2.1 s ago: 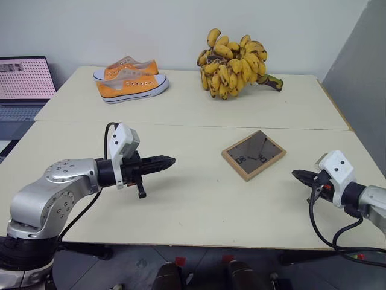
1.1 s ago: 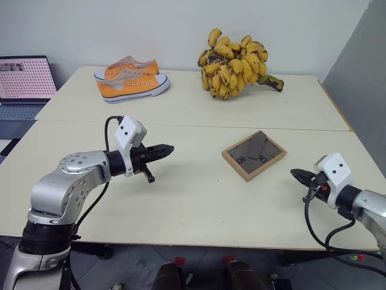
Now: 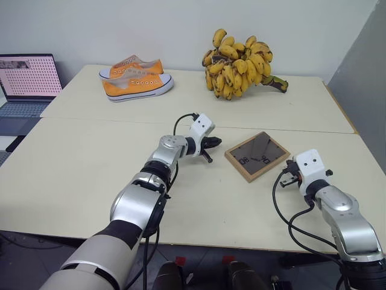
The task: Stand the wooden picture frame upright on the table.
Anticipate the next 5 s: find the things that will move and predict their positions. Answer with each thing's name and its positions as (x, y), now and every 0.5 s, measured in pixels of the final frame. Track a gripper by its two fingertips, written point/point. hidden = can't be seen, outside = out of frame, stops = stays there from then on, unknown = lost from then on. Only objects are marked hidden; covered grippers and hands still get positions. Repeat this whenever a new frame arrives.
wooden picture frame: (258, 157) (258, 157) (259, 158) (248, 157) (235, 154) (243, 157) (235, 156) (213, 148) (213, 149) stops
left gripper: (221, 140)/(221, 141) (226, 150)/(227, 152) (232, 150)/(232, 152) (232, 155)/(233, 157) (231, 160)/(231, 162) (222, 157)/(222, 159) (210, 156)/(211, 157) (185, 152)/(186, 154) (167, 139)/(167, 141) (191, 136)/(192, 138) (196, 139)/(196, 140)
right gripper: (286, 162)/(288, 161) (286, 162)/(288, 161) (286, 166)/(288, 165) (264, 164)/(266, 163) (243, 164)/(245, 163) (242, 162)/(244, 160) (243, 156)/(245, 154) (233, 147)/(235, 145) (234, 152)/(236, 151) (249, 152)/(250, 150) (242, 150)/(244, 148)

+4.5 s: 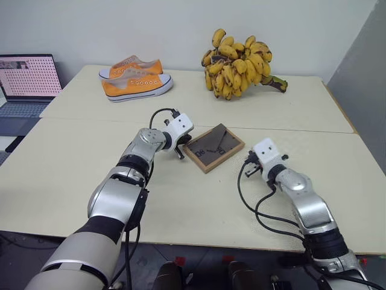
wooden picture frame: (213, 149) (215, 150) (219, 153) (230, 160) (227, 160) (227, 161) (227, 161) (224, 161) (221, 161) (217, 156) (216, 152)
left gripper: (191, 136)/(192, 138) (196, 139)/(196, 140) (201, 144)/(202, 145) (205, 156)/(206, 158) (192, 163)/(192, 165) (196, 172)/(196, 174) (202, 167)/(202, 169) (206, 166)/(204, 170) (210, 165)/(207, 172) (210, 162)/(207, 167) (209, 159)/(206, 163)
right gripper: (249, 152)/(250, 150) (242, 150)/(244, 148) (237, 148)/(239, 146) (239, 151)/(241, 149) (251, 164)/(253, 162) (249, 167)/(251, 166) (250, 168)/(252, 166) (245, 167)/(247, 165) (240, 166)/(242, 164) stops

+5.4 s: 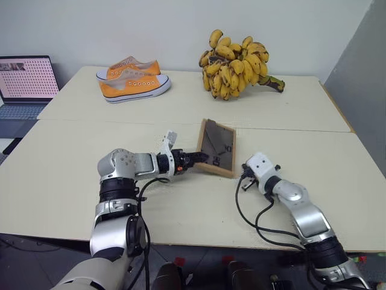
wooden picture frame: (216, 148) (216, 124) (221, 111) (226, 100) (226, 94) (229, 91) (218, 96) (224, 123) (221, 129) stops
left gripper: (209, 156)/(206, 159) (206, 140)/(204, 143) (208, 132)/(206, 135) (210, 126)/(207, 129) (212, 118)/(210, 121) (214, 115)/(212, 118) (204, 118)/(201, 121) (208, 139)/(205, 141) (205, 145)/(202, 147) stops
right gripper: (242, 166)/(244, 164) (242, 138)/(246, 136) (229, 108)/(235, 106) (220, 84)/(227, 82) (221, 83)/(232, 80) (227, 94)/(247, 89) (265, 124)/(289, 105) (252, 138)/(259, 115) (247, 126)/(254, 103) (241, 129)/(242, 106) (241, 126)/(241, 114)

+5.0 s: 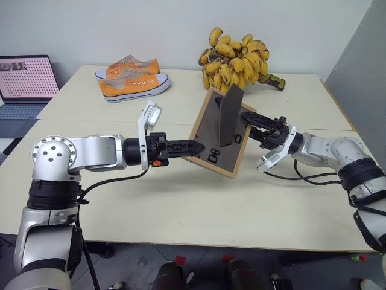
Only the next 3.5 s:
wooden picture frame: (221, 132) (222, 129) (217, 132) (199, 129) (189, 116) (193, 135) (197, 136) (197, 137)
left gripper: (204, 147)/(202, 149) (206, 144)/(203, 146) (198, 147)/(192, 146) (159, 168)/(144, 156) (147, 183)/(127, 170) (146, 173)/(126, 159) (156, 162)/(137, 149) (165, 152)/(148, 140)
right gripper: (241, 126)/(241, 114) (241, 121)/(241, 112) (237, 124)/(237, 116) (217, 134)/(219, 122) (195, 143)/(202, 134) (194, 159)/(201, 152) (206, 164)/(214, 154) (241, 175)/(248, 159)

